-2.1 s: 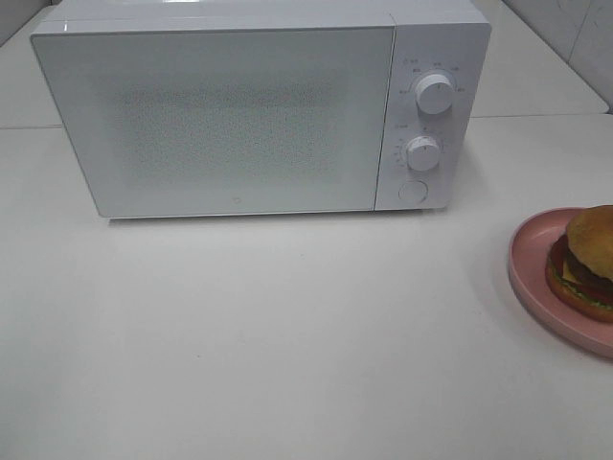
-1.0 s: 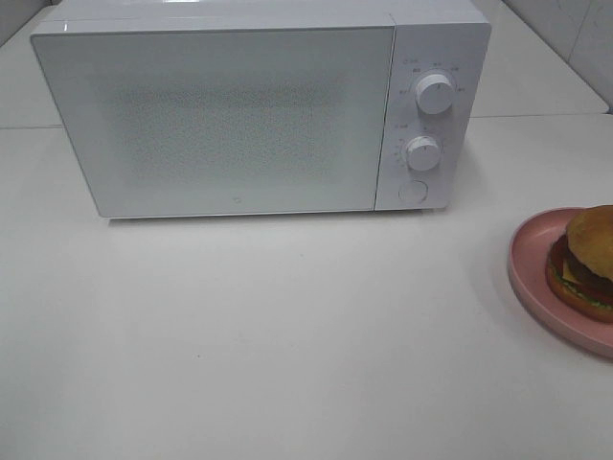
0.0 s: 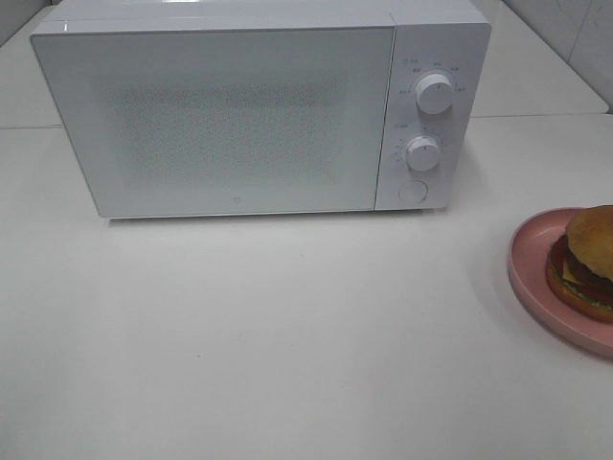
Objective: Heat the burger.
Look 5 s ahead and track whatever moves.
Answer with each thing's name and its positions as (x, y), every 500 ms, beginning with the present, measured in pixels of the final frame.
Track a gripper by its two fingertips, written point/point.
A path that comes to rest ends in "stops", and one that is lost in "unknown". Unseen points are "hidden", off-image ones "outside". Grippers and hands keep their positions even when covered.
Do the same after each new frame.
right gripper: outside outside outside (500, 167)/(510, 143) (390, 214)/(408, 185) (378, 219)/(390, 199) (387, 211)/(395, 199) (410, 195)/(415, 192) (405, 192)/(411, 189) stops

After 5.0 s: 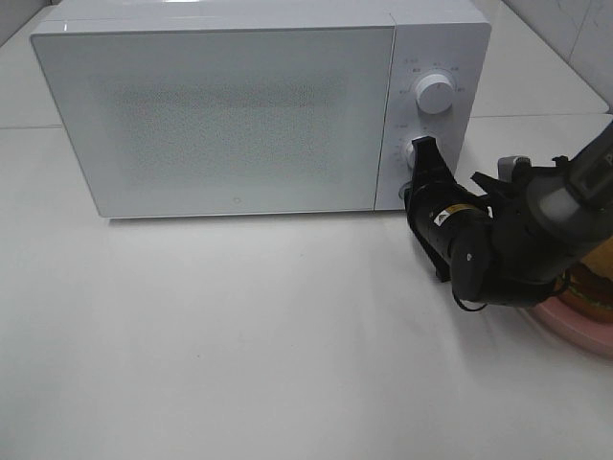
white microwave door: (225, 123) (225, 123) (205, 167) (149, 211) (132, 220) stops
right gripper: (403, 195)/(409, 192) (404, 195)/(410, 192) (403, 194)/(409, 191) (405, 193)/(411, 190) (391, 187)/(397, 179) (333, 249)/(333, 217) (336, 230)/(342, 195) (355, 239)/(370, 211) (362, 242)/(382, 214) (388, 255)/(421, 218) (436, 299)/(457, 295)

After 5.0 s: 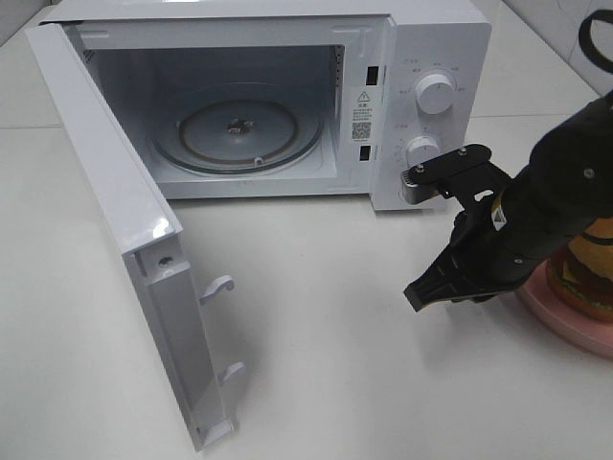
pink plate: (596, 281) (596, 281) (596, 281) (596, 281) (596, 281) (596, 281) (594, 278) (590, 272) (579, 269) (541, 276) (491, 284)
burger: (597, 264) (597, 264) (597, 264) (597, 264) (597, 264) (597, 264) (595, 260) (592, 251) (581, 245) (539, 251) (488, 261)
right gripper: (436, 299)/(457, 295) (442, 305)/(468, 292) (452, 309)/(515, 281) (485, 313)/(550, 275) (503, 320)/(556, 280) (517, 319)/(550, 289) (527, 313)/(542, 296) (529, 315)/(543, 297) (531, 320)/(543, 302) (527, 340)/(536, 320) (508, 353)/(515, 333)

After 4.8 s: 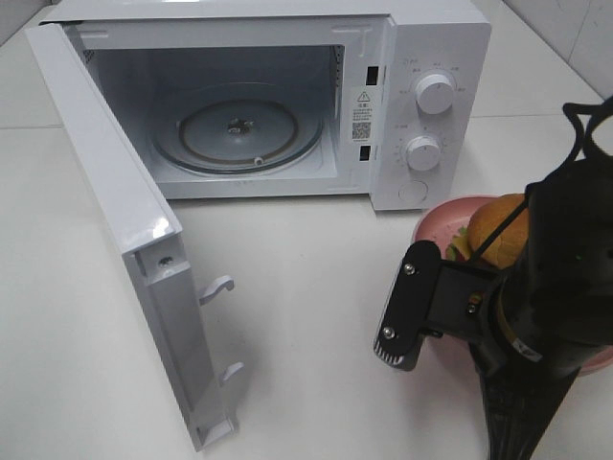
pink plate: (515, 281) (458, 280) (407, 275) (358, 268) (338, 236) (304, 202) (271, 187) (256, 180) (250, 163) (246, 141) (248, 132)
burger: (511, 256) (454, 259) (402, 256) (352, 252) (336, 220) (305, 186) (272, 171) (255, 163) (249, 144) (246, 120) (247, 110)
right gripper: (525, 353)/(532, 333) (486, 347)/(493, 327) (454, 339)/(459, 318) (423, 328)/(427, 307) (404, 294)/(409, 274) (370, 259)/(375, 241) (330, 240)/(337, 221) (309, 228)/(316, 210) (302, 207)/(308, 189) (287, 185)/(291, 169) (271, 176)/(274, 160)

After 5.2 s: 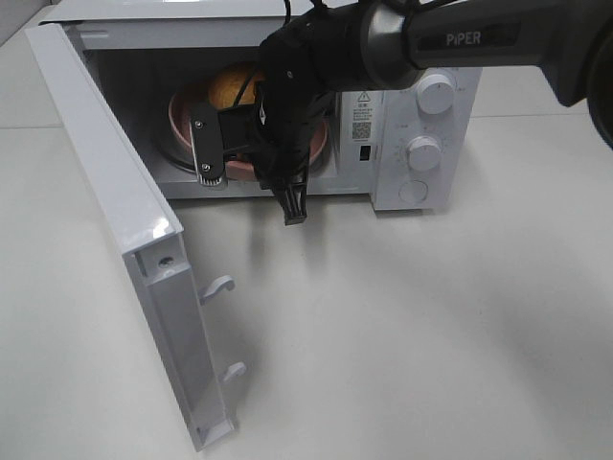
right gripper: (267, 175)/(270, 159) (259, 176)/(262, 158) (252, 185)/(280, 191) (273, 197)/(316, 187) (293, 209)/(352, 183) (387, 208)/(449, 177) (528, 198)/(586, 169) outside outside outside outside

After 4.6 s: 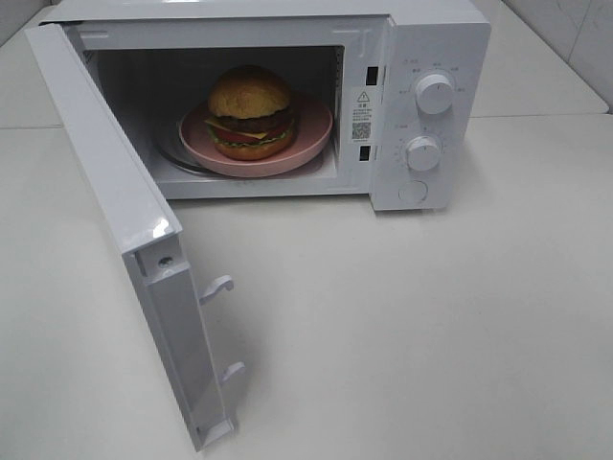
white microwave door: (132, 220) (132, 220) (132, 220) (132, 220) (132, 220) (145, 207) (178, 174) (211, 141) (224, 126) stops
left gripper: outside outside outside outside outside outside outside (186, 153)/(178, 139) (238, 152)/(229, 136) (325, 149)/(315, 131) (381, 158)/(367, 140)

